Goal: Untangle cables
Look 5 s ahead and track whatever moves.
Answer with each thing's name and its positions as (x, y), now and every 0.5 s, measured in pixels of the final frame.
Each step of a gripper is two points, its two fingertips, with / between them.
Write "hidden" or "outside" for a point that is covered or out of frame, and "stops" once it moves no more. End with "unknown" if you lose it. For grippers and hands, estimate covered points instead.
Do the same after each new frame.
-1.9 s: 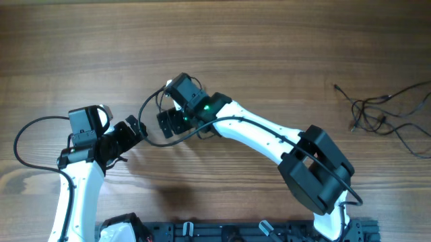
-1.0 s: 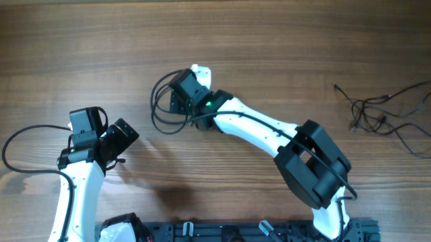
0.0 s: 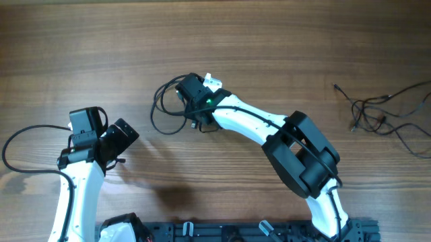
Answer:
coiled black USB cable: (194, 109) (194, 109) (194, 109) (194, 109) (194, 109) (188, 114) (187, 116) (201, 116) (290, 98) (308, 94) (308, 94)
robot's right gripper: (198, 112)/(198, 112) (281, 56)/(281, 57) (273, 67)/(281, 70) (194, 111)/(208, 112) (198, 118)/(203, 118) (212, 124)/(213, 124) (210, 126)/(216, 127) (208, 133)/(209, 133) (403, 52)/(403, 53) (343, 85)/(354, 93) (320, 97)/(329, 104)

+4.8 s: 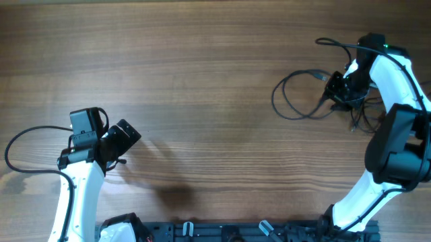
coiled black USB cable: (308, 94) (308, 94) (308, 94) (325, 94) (360, 113) (409, 147) stops
robot's left gripper: (110, 155)/(133, 132) (110, 155)/(133, 132) (110, 155)/(133, 132) (110, 154)/(133, 132) (110, 155)/(133, 132) (114, 150)/(136, 128) (164, 130)/(191, 123) (134, 161)/(165, 148) (122, 146)/(155, 139) (121, 154)/(155, 147) (121, 154)/(155, 147)
robot's right gripper: (321, 100)/(331, 107) (320, 98)/(330, 105) (311, 105)/(320, 112) (315, 118)/(316, 119) outside (398, 79)/(403, 84) (298, 75)/(313, 80) (280, 100)/(297, 101) (296, 126)/(331, 130) (291, 129)/(325, 133) (298, 131)/(333, 133)

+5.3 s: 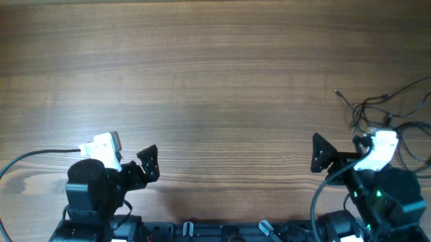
robot's left gripper: (121, 154)/(155, 147) (121, 154)/(155, 147) (121, 154)/(155, 147) (121, 154)/(155, 147) (121, 154)/(155, 147) (121, 154)/(155, 147) (121, 156)/(155, 150) (121, 144)/(154, 140) (127, 124)/(160, 128) (125, 128)/(158, 130) (125, 128)/(158, 130)
robot's right gripper: (315, 135)/(352, 137) (313, 133)/(349, 132) (310, 119)/(344, 117) (303, 125)/(341, 121) stops

